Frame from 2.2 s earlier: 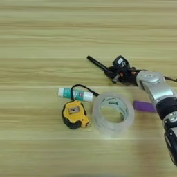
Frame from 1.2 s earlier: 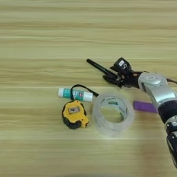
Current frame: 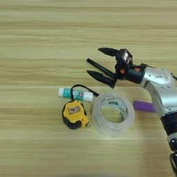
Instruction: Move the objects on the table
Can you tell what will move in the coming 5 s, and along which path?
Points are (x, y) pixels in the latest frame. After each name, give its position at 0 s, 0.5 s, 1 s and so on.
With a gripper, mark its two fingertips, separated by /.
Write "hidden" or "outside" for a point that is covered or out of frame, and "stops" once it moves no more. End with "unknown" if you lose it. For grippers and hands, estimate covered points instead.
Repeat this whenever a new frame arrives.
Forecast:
clear tape roll: (113, 114) (113, 114) (113, 114) (113, 114) (113, 112) (113, 109) (114, 109) (114, 90) (116, 64) (131, 59) (140, 59)
black robot gripper: (87, 71)/(98, 49) (98, 84)/(105, 59) (107, 99)/(111, 72) (108, 108)/(111, 83) (105, 100)/(108, 84) (106, 97)/(107, 88) (106, 96)/(107, 88) (109, 76)/(111, 68) (116, 53)/(122, 46) (135, 52)/(142, 48) (146, 52)/(153, 49)

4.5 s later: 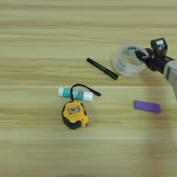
clear tape roll: (131, 59) (140, 59) (139, 59) (135, 61) (134, 63) (134, 67) stops
black robot gripper: (135, 52)/(142, 48) (146, 52)/(153, 49) (145, 51)/(152, 48) (139, 52)/(146, 49) (137, 54)/(144, 51) (135, 57)/(144, 52) (127, 48)/(144, 38) (111, 39)/(130, 23) (99, 43)/(117, 20) (94, 64)/(106, 38) (93, 85)/(100, 59)

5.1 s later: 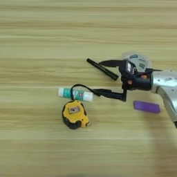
green and white glue stick: (76, 95) (76, 95) (76, 95) (76, 95) (75, 97) (75, 98) (75, 97) (82, 93) (89, 89) (93, 86) (94, 86)
black robot gripper: (93, 90)/(98, 64) (90, 99)/(94, 73) (87, 109)/(89, 83) (86, 109)/(87, 89) (86, 106)/(86, 93) (85, 105)/(86, 94) (85, 104)/(86, 94) (91, 100)/(93, 90) (98, 97)/(100, 87) (102, 95)/(105, 85) (102, 97)/(106, 81)

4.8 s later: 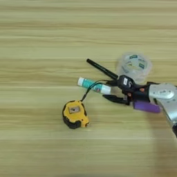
yellow and black tape measure: (75, 115) (75, 115) (75, 115) (75, 115) (75, 114) (75, 114) (75, 114) (75, 113) (75, 113) (74, 113) (73, 96)
black robot gripper: (102, 95)/(106, 83) (100, 99)/(106, 79) (97, 95)/(105, 71) (91, 92)/(98, 66) (86, 97)/(91, 69) (82, 113)/(83, 84) (77, 129)/(74, 99) (73, 127)/(70, 98) (74, 128)/(73, 99) (75, 128)/(74, 100) (72, 110)/(75, 83)

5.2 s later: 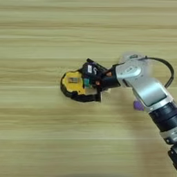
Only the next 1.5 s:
yellow and black tape measure: (73, 85) (95, 50) (118, 38) (141, 38)
black robot gripper: (71, 98)/(76, 72) (92, 63)/(101, 38) (111, 50)/(126, 27) (132, 49)/(150, 28)

